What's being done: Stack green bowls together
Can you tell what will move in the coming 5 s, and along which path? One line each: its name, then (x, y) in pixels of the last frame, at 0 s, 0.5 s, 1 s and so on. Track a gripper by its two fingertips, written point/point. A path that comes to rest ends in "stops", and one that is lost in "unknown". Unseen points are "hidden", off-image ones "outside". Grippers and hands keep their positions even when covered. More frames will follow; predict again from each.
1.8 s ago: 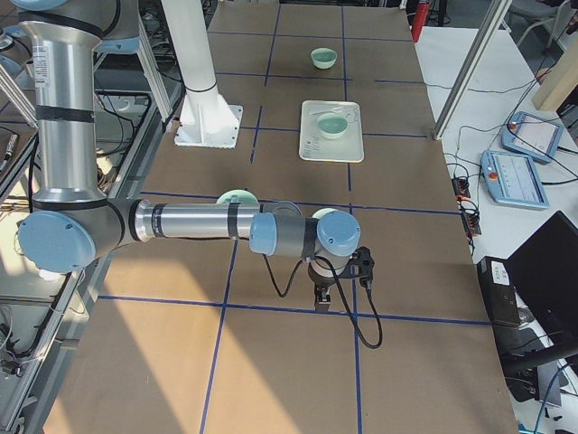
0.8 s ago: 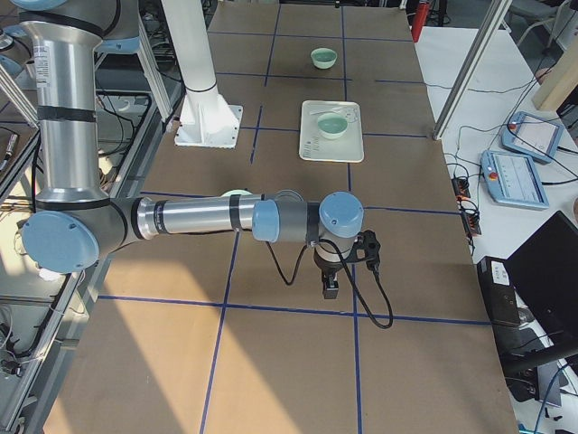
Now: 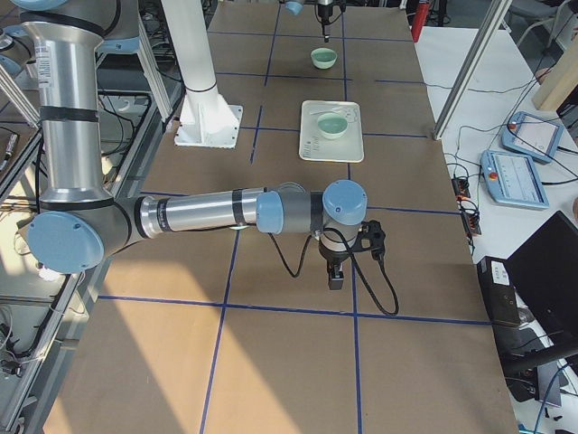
green bowl: (323, 58) (322, 57) (321, 55) (323, 52) (330, 45) (337, 38) (341, 46) (343, 56) (342, 72) (339, 91) (337, 107)
green bowl: (329, 226) (329, 226) (329, 226) (329, 226) (329, 226) (329, 226) (330, 226) (331, 227) (335, 222) (340, 213) (344, 207)
robot's left gripper: (324, 34)/(326, 41) (319, 49)/(321, 56) (319, 54)/(320, 57) (318, 49)/(318, 49) (323, 38)/(323, 38) (329, 34)/(330, 35) (336, 34)/(336, 34) (336, 49)/(337, 50) (331, 74)/(331, 74) (329, 92)/(329, 92) (326, 102)/(326, 103)
robot's right gripper: (329, 251)/(332, 283) (330, 250)/(332, 281) (331, 249)/(333, 280) (334, 247)/(336, 278) (343, 241)/(343, 270) (337, 231)/(337, 256) (330, 234)/(330, 257) (328, 238)/(329, 252) (329, 241)/(329, 242) (341, 228)/(341, 229) (347, 223)/(347, 224)

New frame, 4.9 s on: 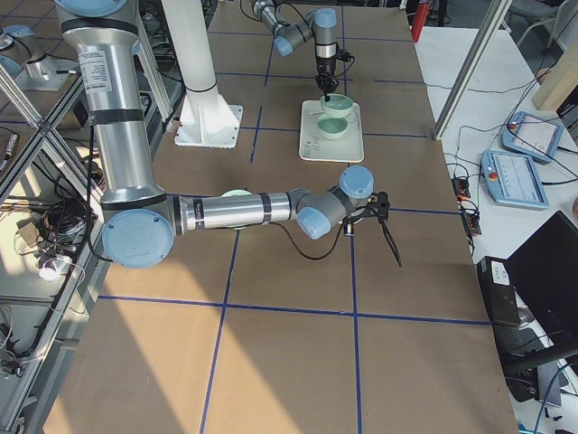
green bowl: (337, 106) (335, 112) (334, 118) (332, 123) (332, 123) (332, 123) (332, 123) (332, 123) (332, 123) (332, 123) hidden
green bowl: (344, 207) hidden hidden hidden hidden hidden hidden (333, 112) (333, 116) (332, 119) hidden
robot's left gripper: (326, 101)/(327, 101) (323, 107)/(324, 107) (323, 108)/(324, 109) (325, 108)/(329, 109) (328, 98)/(339, 103) (334, 73)/(342, 81) (339, 51)/(344, 59) (346, 33)/(349, 43) (349, 22)/(350, 32) (349, 19)/(350, 30) (349, 17)/(350, 27)
robot's right gripper: (346, 224)/(346, 225) (348, 220)/(348, 221) (350, 218)/(350, 219) (351, 209)/(351, 210) (357, 180)/(357, 181) (350, 143)/(350, 144) (335, 125)/(335, 126) (330, 122)/(330, 123) (332, 122)/(332, 123) (333, 118)/(332, 127) (340, 115)/(337, 133)

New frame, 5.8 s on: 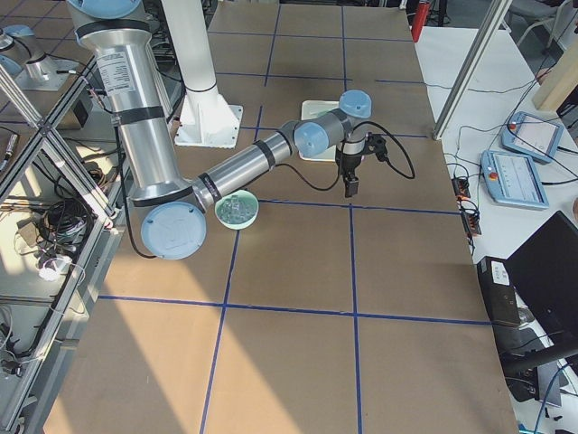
robot's left gripper: outside/(344, 6) outside/(331, 1) outside/(325, 2) outside/(323, 4) outside/(322, 4) outside/(322, 3) stops
robot's right gripper: (340, 168)/(347, 188) (337, 228)/(346, 255) (328, 264)/(335, 295) (327, 270)/(333, 302) (326, 274)/(330, 306) stops

